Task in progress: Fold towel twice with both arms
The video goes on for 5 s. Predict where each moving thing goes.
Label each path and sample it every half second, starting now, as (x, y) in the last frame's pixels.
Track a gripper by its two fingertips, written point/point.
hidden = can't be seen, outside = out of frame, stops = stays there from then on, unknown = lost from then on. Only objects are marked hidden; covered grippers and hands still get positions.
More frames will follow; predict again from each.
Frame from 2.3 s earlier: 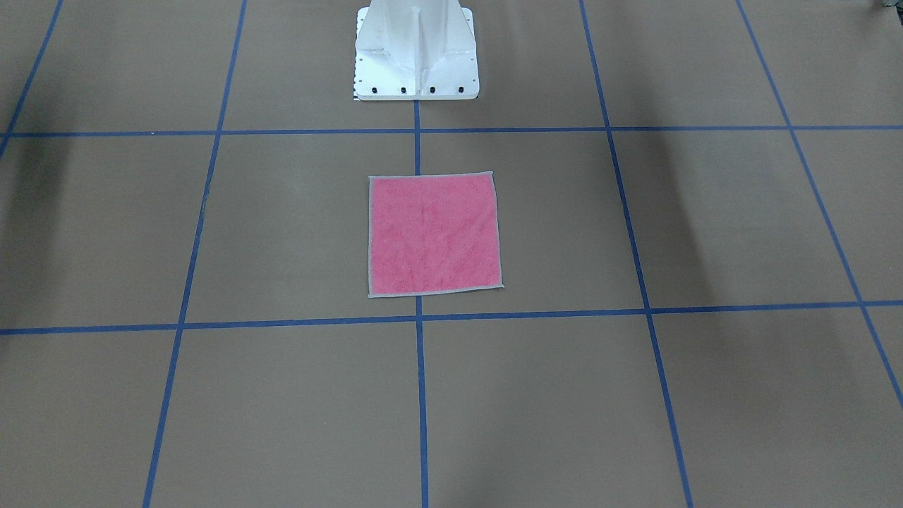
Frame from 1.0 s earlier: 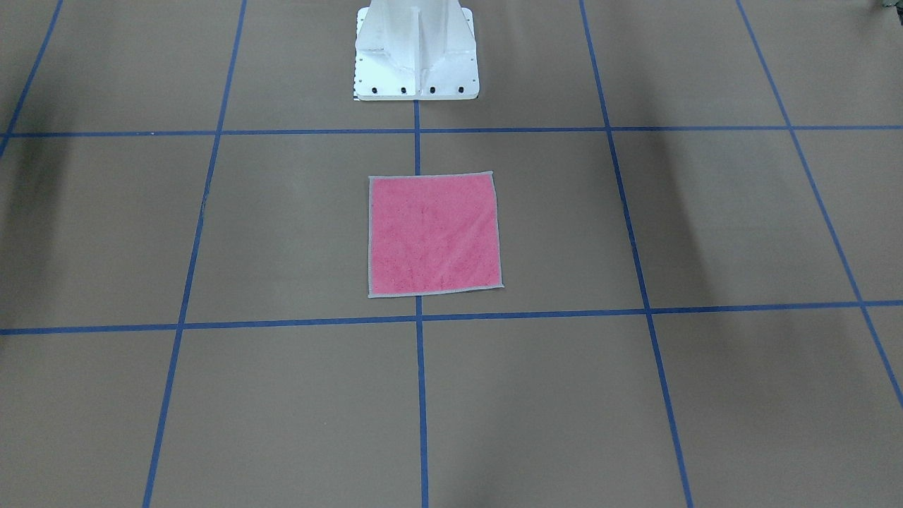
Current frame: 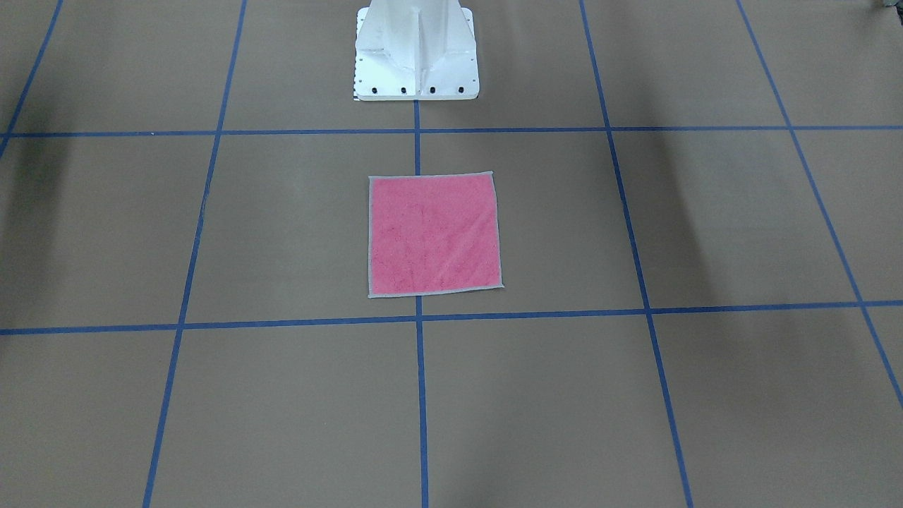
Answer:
robot's left gripper: outside outside outside outside outside outside outside outside/(853, 208) (785, 205)/(743, 192) (645, 205)/(605, 197) (555, 184)/(518, 180)
robot's right gripper: outside outside outside outside outside outside outside (35, 243)/outside (169, 225)/(122, 234) (249, 201)/(208, 206) (292, 188)/(259, 187)

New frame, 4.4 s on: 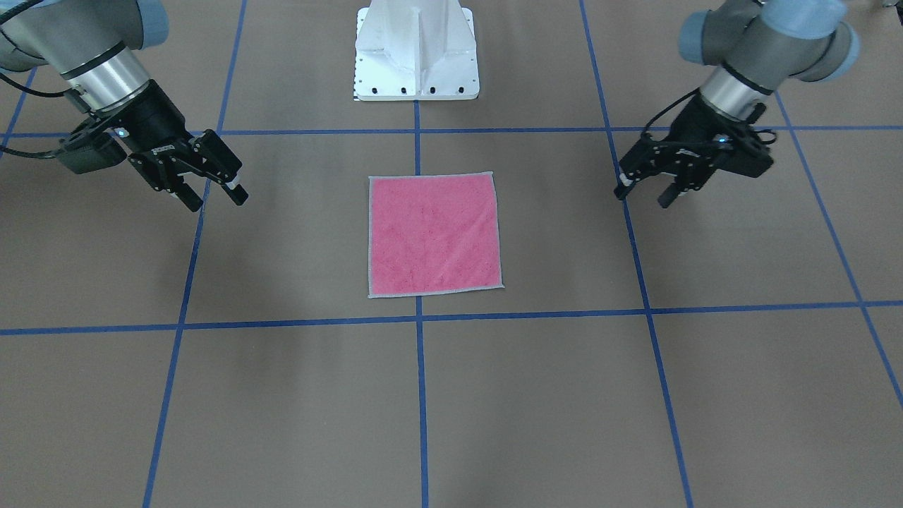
robot's left gripper: (660, 206)/(620, 198) (561, 186)/(523, 182) (523, 174)/(490, 174) (502, 182)/(476, 183) (499, 184)/(478, 185) (498, 182)/(479, 183) (494, 179)/(478, 180) (492, 178)/(478, 179) stops
robot's right gripper: (243, 203)/(201, 209) (288, 190)/(254, 189) (331, 176)/(299, 174) (352, 170)/(318, 168) (353, 169)/(320, 167) (354, 169)/(320, 167) (354, 169)/(320, 167) (354, 169)/(320, 167) (354, 169)/(321, 167) (355, 169)/(321, 167) (367, 168)/(333, 165)

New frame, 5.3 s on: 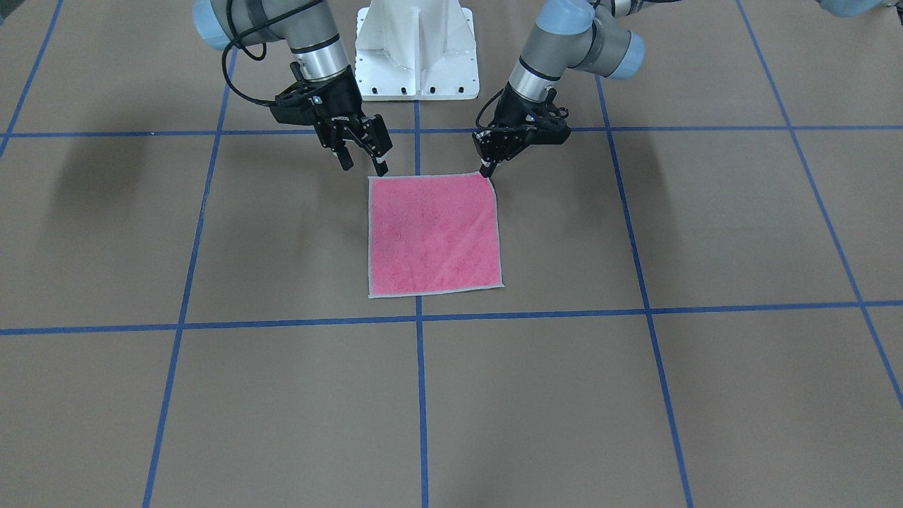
robot's right gripper: (384, 174)/(351, 169) (398, 178)/(376, 171) (389, 184)/(368, 177) (386, 183)/(367, 176) (383, 182)/(363, 174) (383, 182)/(365, 175) (382, 182)/(367, 176) (379, 181)/(372, 178) (378, 180)/(375, 179) (377, 178)/(377, 178) (375, 164)/(374, 164)

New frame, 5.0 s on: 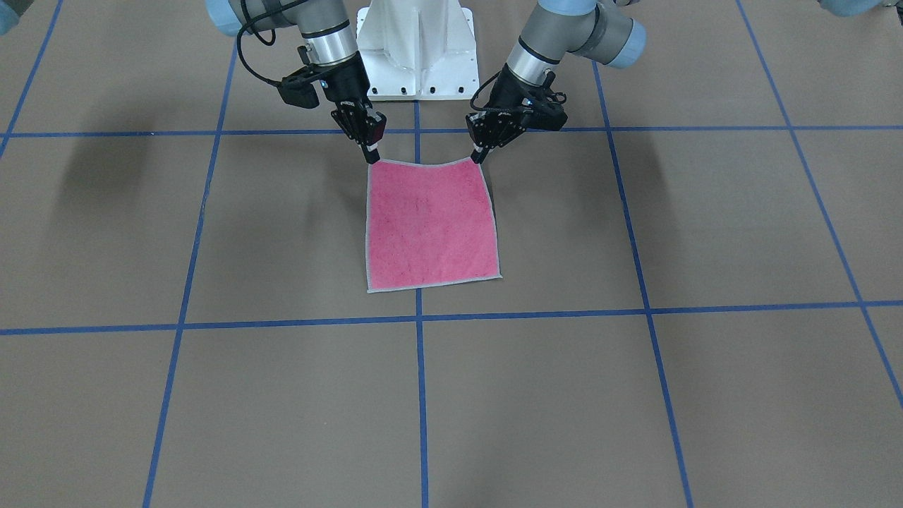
pink and grey towel: (430, 224) (428, 209) (426, 193) (425, 201) (424, 208) (423, 215) (422, 220) (422, 222) (423, 224) (424, 227) (426, 236)
robot's left gripper: (475, 163)/(475, 163) (483, 139)/(482, 139) (483, 136)/(483, 136) (487, 157)/(486, 157) (480, 180)/(479, 180) (481, 197)/(481, 197) (477, 214)/(477, 214) (482, 220)/(481, 220) (486, 226)/(486, 226) (488, 228)/(486, 229) (502, 227)/(472, 230)
robot's right gripper: (375, 163)/(374, 163) (379, 130)/(379, 130) (374, 133)/(373, 133) (363, 155)/(363, 155) (359, 173)/(359, 172) (363, 191)/(363, 191) (358, 201)/(358, 201) (361, 210)/(360, 210) (360, 215)/(360, 215) (367, 228)/(361, 225) (378, 241)/(353, 229)

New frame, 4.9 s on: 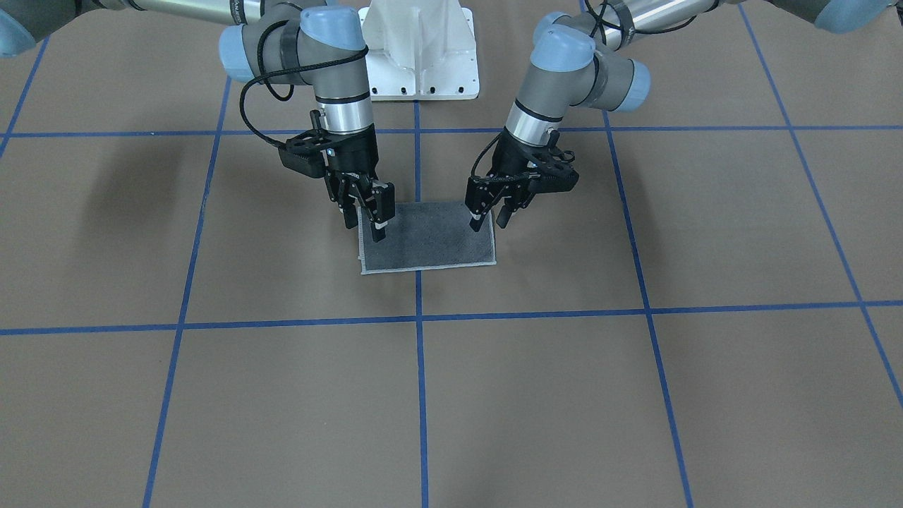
robot's left gripper: (498, 228)/(475, 230) (506, 225)/(469, 228) (513, 213)/(472, 214) (519, 210)/(479, 209) (503, 207)/(479, 207) (494, 201)/(473, 202) (492, 203)/(476, 203) (487, 203)/(480, 204) (484, 203)/(482, 203) (469, 197)/(468, 197) (440, 174)/(440, 173)
robot's right gripper: (378, 240)/(354, 228) (374, 246)/(337, 230) (348, 237)/(301, 228) (328, 235)/(277, 232) stops

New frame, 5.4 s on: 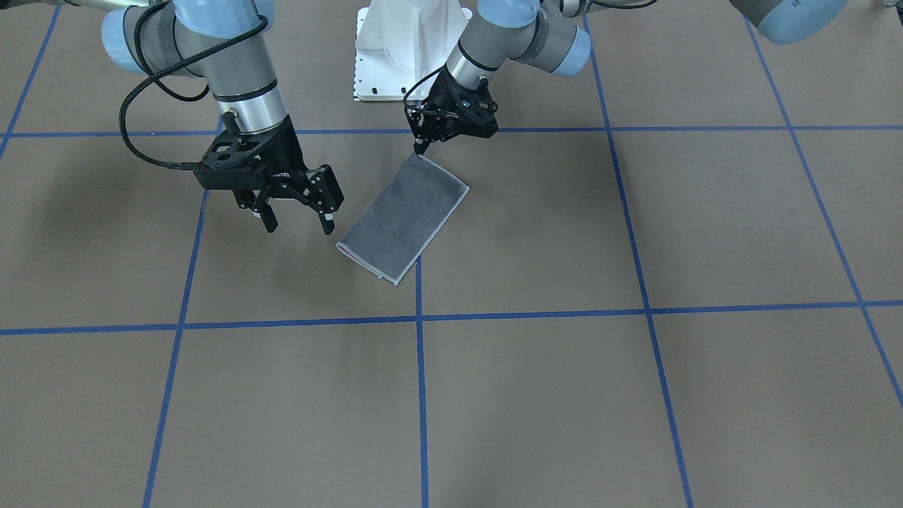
pink and grey towel: (404, 219) (399, 208) (395, 197) (391, 188) stops
robot's left gripper: (418, 153)/(418, 153) (402, 140)/(402, 140) (391, 130)/(391, 130) (382, 123)/(382, 123) (392, 121)/(367, 114) (419, 125)/(375, 115) (481, 164)/(436, 154) (556, 194)/(510, 184) (613, 214)/(565, 205) (659, 229)/(610, 221) (677, 231)/(628, 222)
robot's right gripper: (329, 232)/(277, 230) (329, 232)/(277, 230) (331, 231)/(278, 229) (330, 231)/(278, 229) (332, 230)/(279, 228) (349, 212)/(297, 214) (372, 190)/(322, 197) (374, 167)/(328, 171) (389, 144)/(350, 141) (397, 129)/(360, 126) (393, 133)/(363, 130)

